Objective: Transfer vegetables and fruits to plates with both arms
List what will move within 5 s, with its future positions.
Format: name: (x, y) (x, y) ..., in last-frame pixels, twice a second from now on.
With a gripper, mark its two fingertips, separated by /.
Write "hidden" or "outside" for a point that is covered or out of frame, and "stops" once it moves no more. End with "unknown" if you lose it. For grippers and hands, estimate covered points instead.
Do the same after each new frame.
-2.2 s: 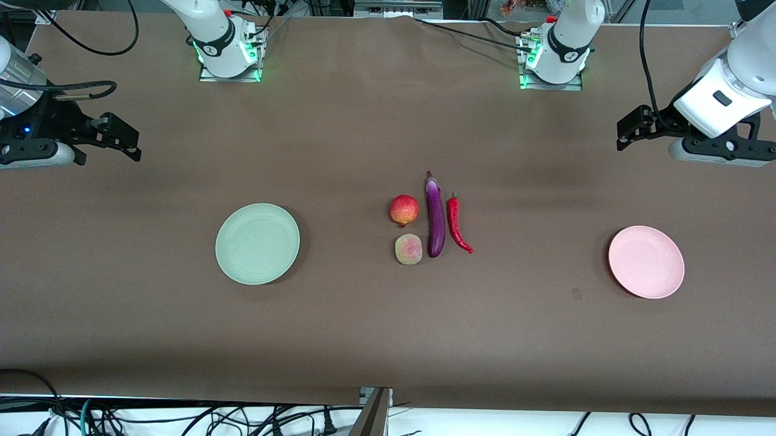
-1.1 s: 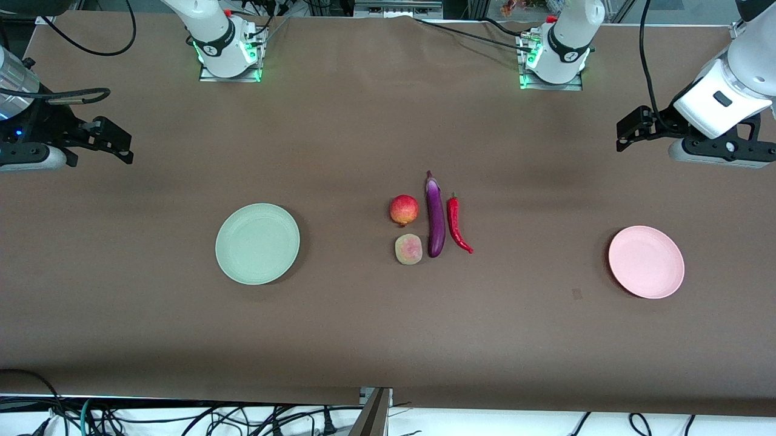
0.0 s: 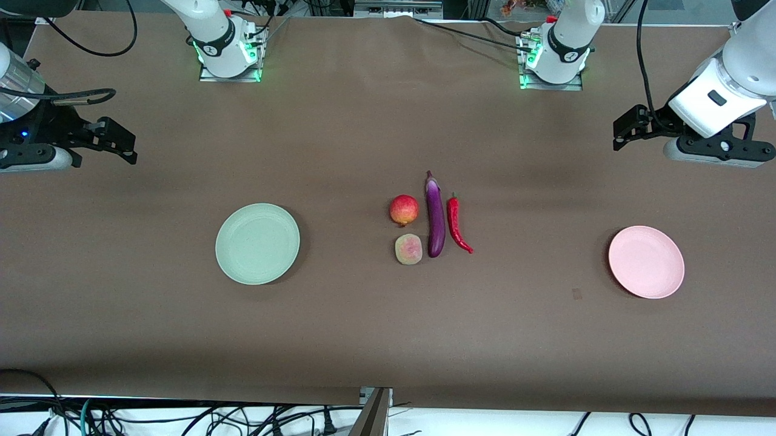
robot's left gripper: (615, 147)/(664, 152) (615, 146)/(664, 152) (614, 146)/(663, 152) (613, 146)/(662, 152) (613, 146)/(662, 152) (613, 146)/(662, 152) (612, 145)/(661, 151) (605, 144)/(653, 150) (556, 173)/(599, 178) (525, 217)/(563, 217) (509, 222)/(545, 222)
robot's right gripper: (82, 163)/(133, 160) (83, 163)/(133, 160) (83, 163)/(133, 160) (83, 163)/(133, 160) (83, 163)/(133, 161) (85, 164)/(135, 161) (126, 177)/(173, 171) (197, 208)/(236, 201) (327, 224)/(362, 222) (374, 222)/(407, 222) (381, 214)/(412, 216)

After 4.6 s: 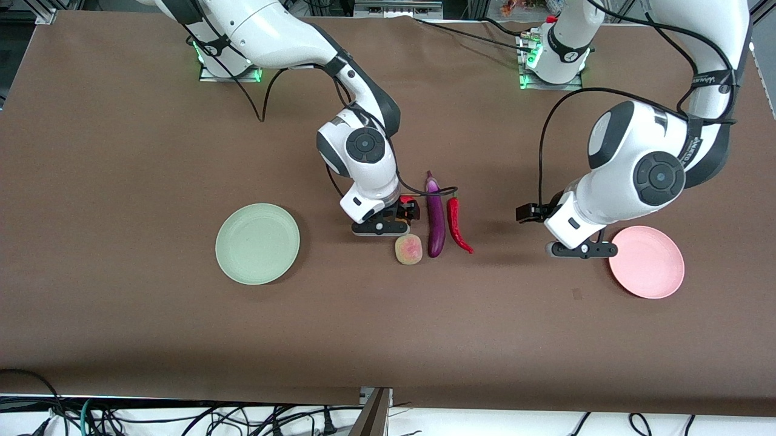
red pomegranate: (404, 210) (404, 210) (404, 210) hidden hidden hidden hidden (235, 241) (236, 243) (236, 241) (230, 234)
red chili pepper: (457, 225) (457, 225) (457, 225) (457, 225) (457, 225) (457, 225) (457, 225) (457, 225) (457, 225) (463, 226) (489, 223)
robot's left gripper: (521, 219)/(558, 219) (508, 223)/(545, 223) (509, 224)/(546, 224) (509, 224)/(546, 224) (509, 225)/(546, 224) (509, 225)/(546, 223) (503, 223)/(539, 223) (466, 236)/(498, 231) (448, 244)/(472, 236) (456, 240)/(466, 236) (481, 239)/(487, 237)
robot's right gripper: (374, 223)/(407, 223) (381, 213)/(412, 215) (381, 213)/(411, 216) (384, 215)/(409, 217) (343, 225)/(370, 227) (259, 246)/(287, 242) (224, 253)/(250, 248) (220, 255)/(246, 251) (223, 257)/(249, 253) (221, 257)/(249, 253) (217, 258)/(251, 253)

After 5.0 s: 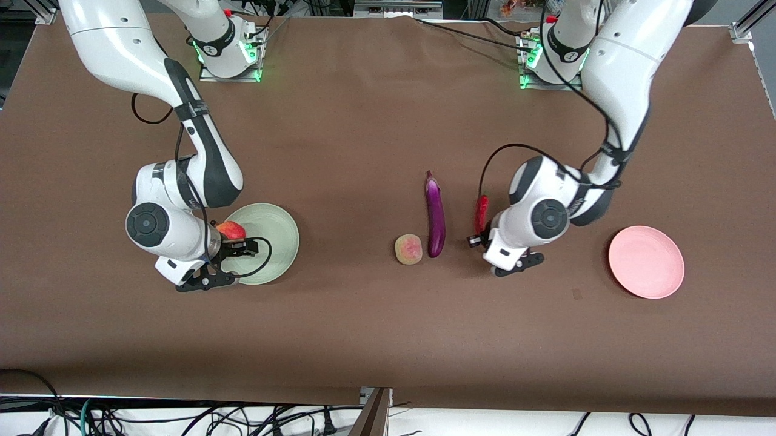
pale pink peach: (409, 249) (409, 249) (409, 249) (409, 249) (409, 249) (409, 249) (406, 252) (366, 265) (302, 263) (272, 251) (272, 246)
red chili pepper: (484, 223) (562, 229) hidden hidden hidden (649, 268) stops
robot's left gripper: (477, 239)/(483, 237) (553, 245)/(560, 245) (616, 254)/(624, 256) (630, 268)/(643, 275) (600, 258)/(633, 274) (543, 242)/(575, 255) (520, 238)/(553, 247) (496, 232)/(527, 235) (445, 226)/(474, 225) (427, 216)/(453, 217) (435, 219)/(447, 219)
robot's right gripper: (217, 258)/(250, 253) (248, 255)/(282, 252) (351, 240)/(385, 239) (382, 248)/(415, 245) (385, 250)/(417, 248) (389, 248)/(421, 246) (390, 250)/(418, 248) (364, 264)/(389, 264) (278, 265)/(304, 262) (258, 246)/(283, 243) (254, 246)/(281, 243)

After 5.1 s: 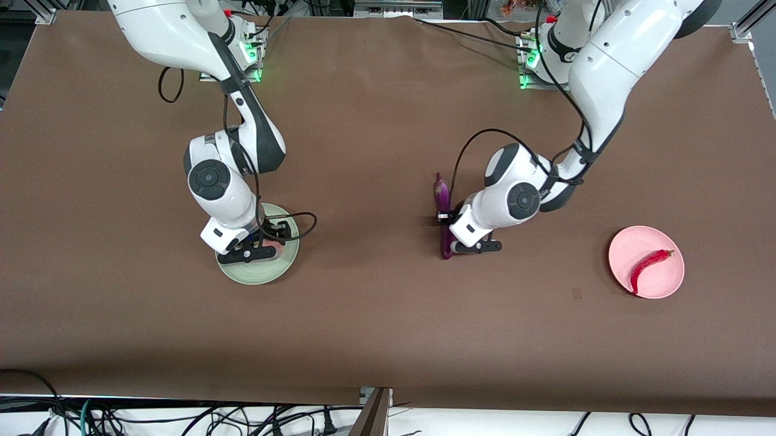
purple eggplant: (444, 217) (539, 216) (636, 233) hidden hidden (643, 248) stops
robot's left gripper: (441, 220)/(453, 220) (536, 224)/(549, 226) (635, 231)/(648, 237) (630, 235)/(644, 242) (634, 239)/(661, 253) (611, 240)/(646, 257) (644, 243)/(688, 257) (673, 215)/(723, 221) (681, 209)/(732, 211) (662, 181)/(714, 184) unknown
robot's right gripper: (253, 246)/(281, 242) (241, 238)/(276, 233) (214, 211)/(254, 206) (165, 177)/(210, 169) (114, 165)/(160, 156) (96, 146)/(143, 138) (85, 147)/(134, 140) (80, 155)/(130, 149) stops

